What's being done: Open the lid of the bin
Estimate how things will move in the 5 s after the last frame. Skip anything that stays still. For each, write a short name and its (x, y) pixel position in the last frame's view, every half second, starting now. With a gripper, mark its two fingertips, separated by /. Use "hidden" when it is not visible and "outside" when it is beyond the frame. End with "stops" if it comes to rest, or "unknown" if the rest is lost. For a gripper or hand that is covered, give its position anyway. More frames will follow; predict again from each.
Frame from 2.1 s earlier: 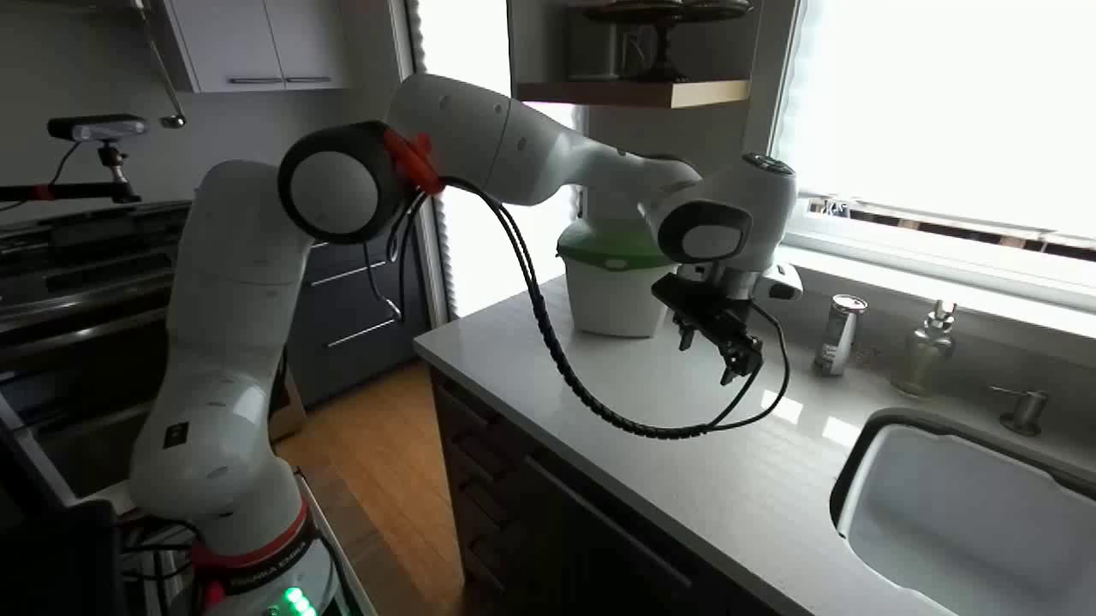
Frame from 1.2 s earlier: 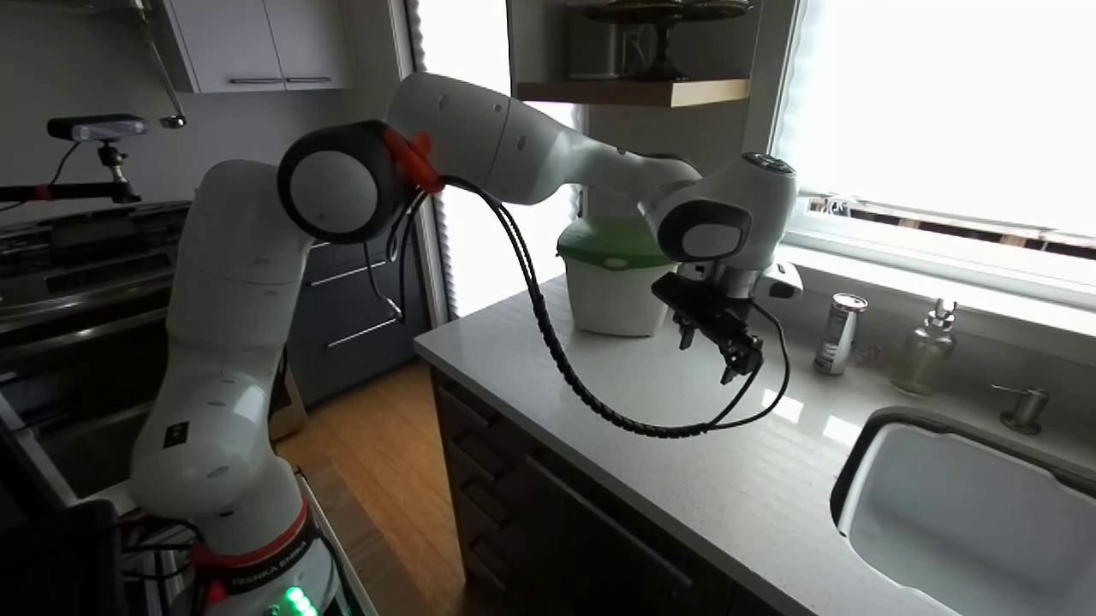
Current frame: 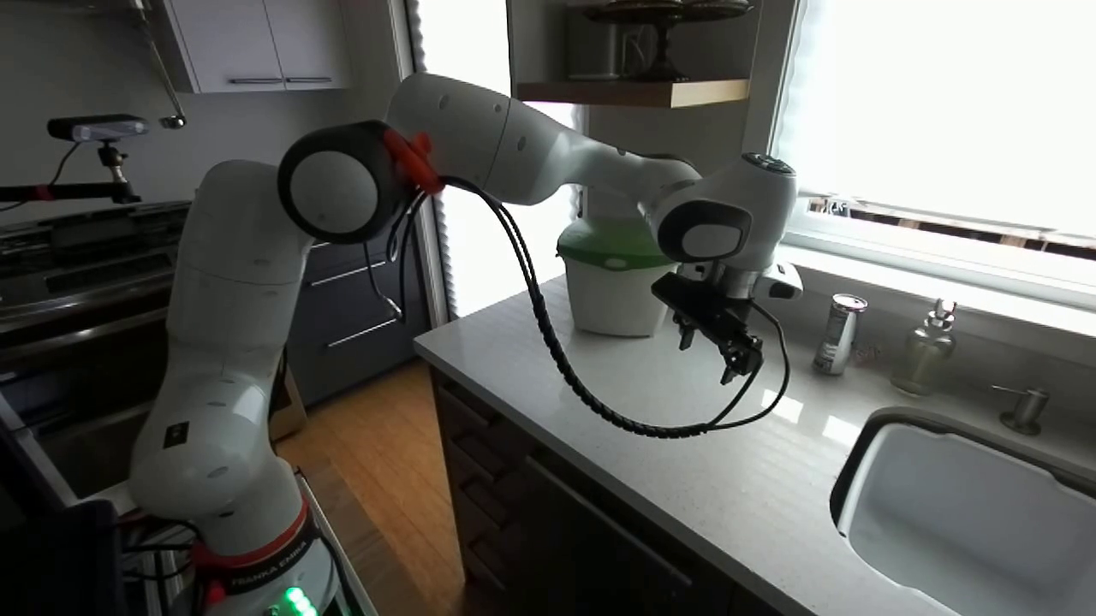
gripper: (725, 383)/(686, 352) (725, 383)/(686, 352) (725, 383)/(686, 352) (681, 369)/(645, 335) (643, 350)/(613, 311) (627, 316)/(609, 275) (623, 315)/(607, 274) (625, 297)/(613, 256) (618, 278)/(613, 237) (621, 276)/(619, 235) (622, 266)/(623, 224)

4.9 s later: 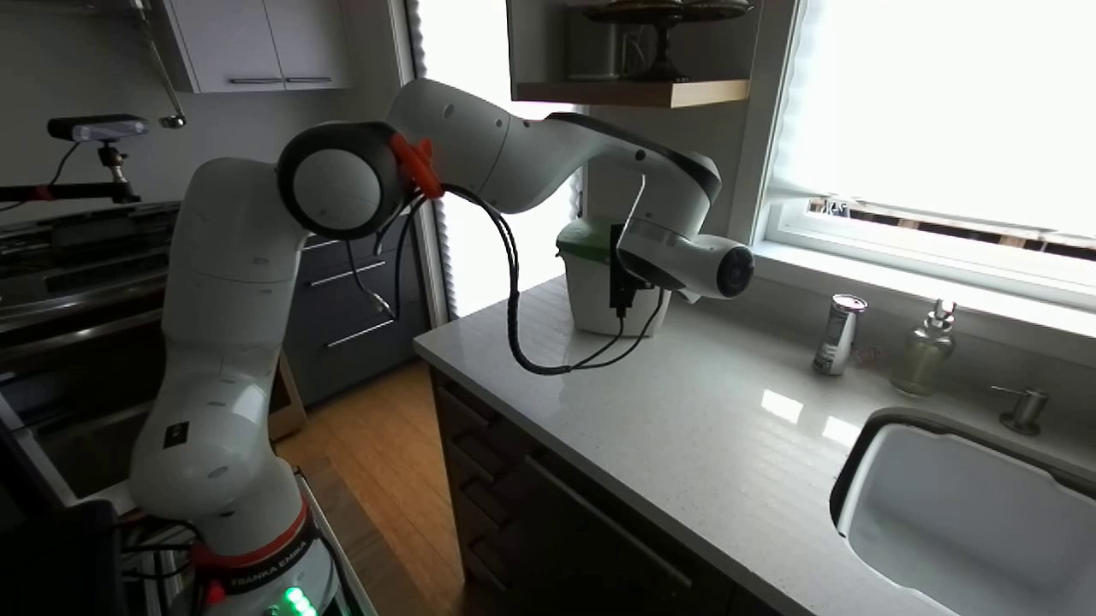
gripper: (623, 270)/(623, 228) (620, 256)/(622, 213) (615, 223)/(616, 179) (600, 182)/(598, 140) (589, 188)/(587, 148) (610, 224)/(604, 182) (612, 258)/(606, 215) (606, 280)/(604, 238) (602, 279)/(600, 238) (605, 274)/(603, 233) (608, 268)/(606, 227)

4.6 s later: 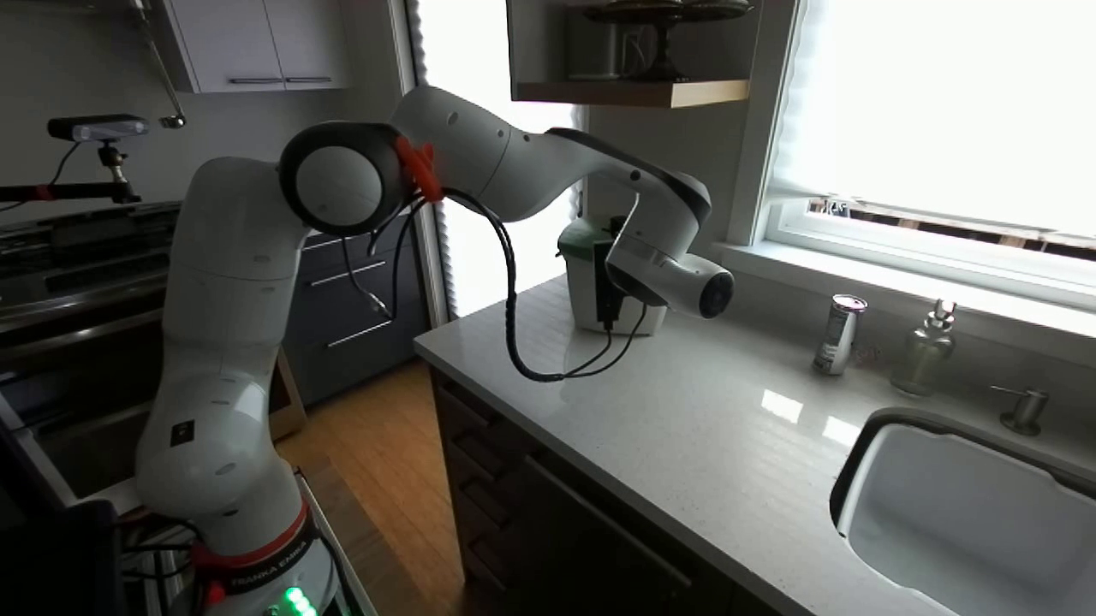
green bin lid: (618, 238) (619, 234) (620, 229) (621, 216) (622, 197) (625, 184) (628, 178) stops
gripper: (605, 273)/(603, 232) (609, 266)/(606, 225) (610, 259)/(606, 218) (603, 227)/(593, 187) (596, 195)/(578, 159) (594, 173)/(567, 147) (606, 148)/(573, 131) (607, 154)/(573, 145) (608, 161)/(574, 155) (631, 165)/(595, 158) (637, 164)/(600, 157)

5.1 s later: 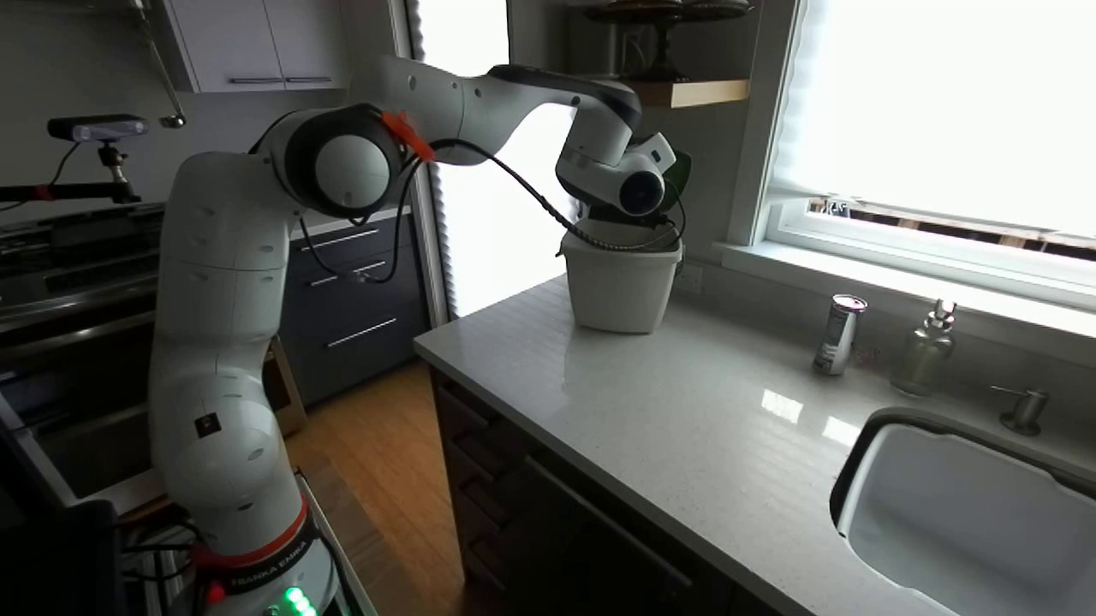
gripper: (634, 163)/(596, 158) (625, 150)/(588, 155) (630, 145)/(593, 153) (631, 146)/(593, 152) (630, 146)/(593, 152) (632, 148)/(596, 154) (636, 146)/(600, 151) (646, 154)/(610, 157) (653, 163)/(617, 164) (656, 170)/(619, 168) (648, 176)/(612, 171)

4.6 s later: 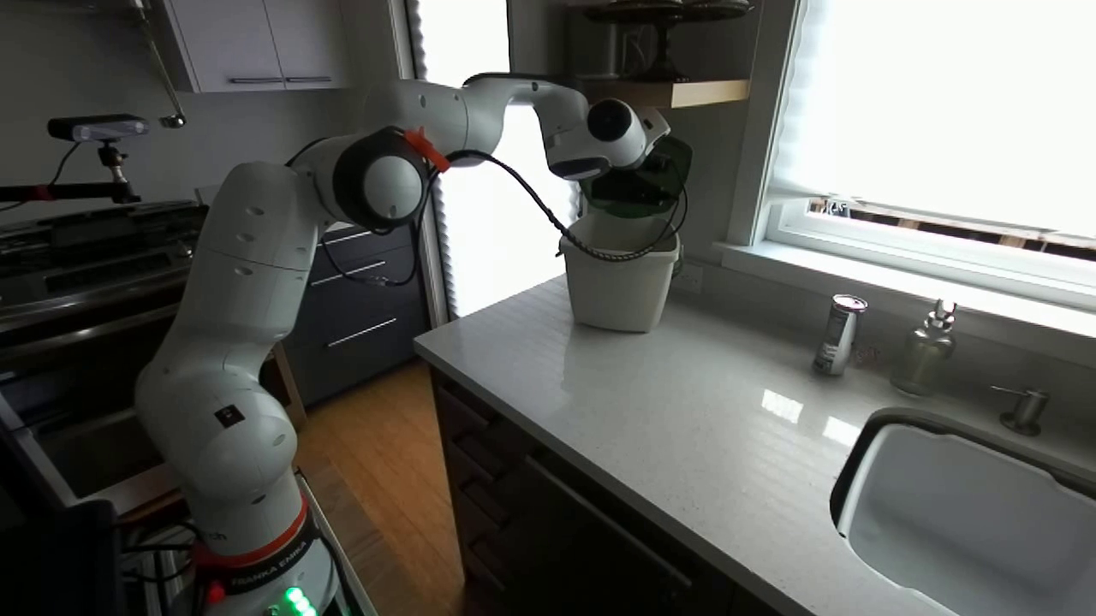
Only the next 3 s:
gripper: (655, 171)/(619, 169) (646, 178)/(610, 172) (645, 189)/(608, 183) (634, 208)/(597, 201) (608, 218)/(569, 207) (608, 149)/(570, 139) (609, 142)/(572, 131)

